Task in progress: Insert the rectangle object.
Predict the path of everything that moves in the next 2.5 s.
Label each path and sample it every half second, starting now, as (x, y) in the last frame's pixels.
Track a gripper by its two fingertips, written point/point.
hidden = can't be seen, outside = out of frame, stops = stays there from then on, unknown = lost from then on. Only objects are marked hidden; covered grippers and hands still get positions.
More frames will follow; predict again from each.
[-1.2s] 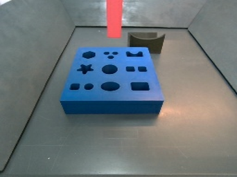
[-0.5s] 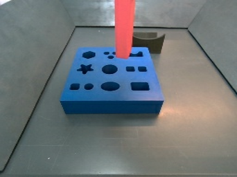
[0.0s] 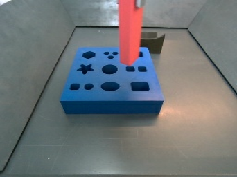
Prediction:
red rectangular block: (130, 21) (139, 31) (139, 43) (141, 50) (147, 54) (142, 56)
gripper: (141, 4)/(122, 1) (151, 18)/(135, 13) (143, 36)/(134, 28) (144, 44)/(140, 36) (150, 47)/(146, 38) (143, 50)/(140, 41)

